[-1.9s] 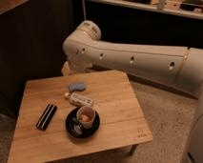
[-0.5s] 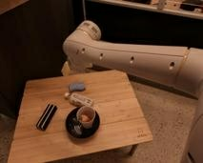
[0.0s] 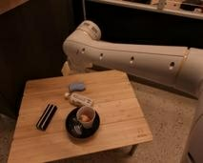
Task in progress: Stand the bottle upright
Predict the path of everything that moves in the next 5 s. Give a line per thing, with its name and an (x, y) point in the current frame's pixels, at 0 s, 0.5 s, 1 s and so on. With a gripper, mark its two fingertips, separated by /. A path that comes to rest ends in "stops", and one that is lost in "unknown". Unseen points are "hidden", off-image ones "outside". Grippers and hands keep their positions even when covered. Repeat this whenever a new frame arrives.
robot's right gripper: (88, 66)/(64, 75) (87, 65)/(65, 74) (82, 62)/(64, 73) (74, 66)/(58, 80) (69, 70)/(55, 84) (69, 73)/(56, 87) (67, 75)/(54, 90) (68, 78)/(55, 92) (69, 81)/(56, 95) (70, 83)/(58, 97) (70, 86)/(58, 100)

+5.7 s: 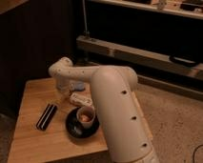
small white bottle: (80, 100) (80, 100) (80, 100) (80, 100) (80, 100) (79, 101) (80, 100) (81, 98) (82, 96) (83, 95) (83, 94)
robot's right gripper: (71, 90)/(58, 104) (71, 90)/(59, 103) (69, 93)/(60, 103) (69, 94)/(60, 104) (68, 95)/(61, 103) (67, 95)/(62, 102) (68, 93)/(63, 100) (69, 86)/(63, 92) (70, 84)/(63, 90) (72, 81)/(65, 86) (73, 79)/(66, 84)

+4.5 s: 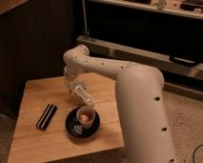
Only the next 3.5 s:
small white bottle: (83, 95) (83, 94) (81, 91) (78, 88) stops
robot's right gripper: (72, 81)/(65, 86) (73, 79)/(66, 84) (75, 75)/(68, 81) (77, 74)/(70, 80) (77, 75)/(70, 80) (81, 72)/(66, 84) stops

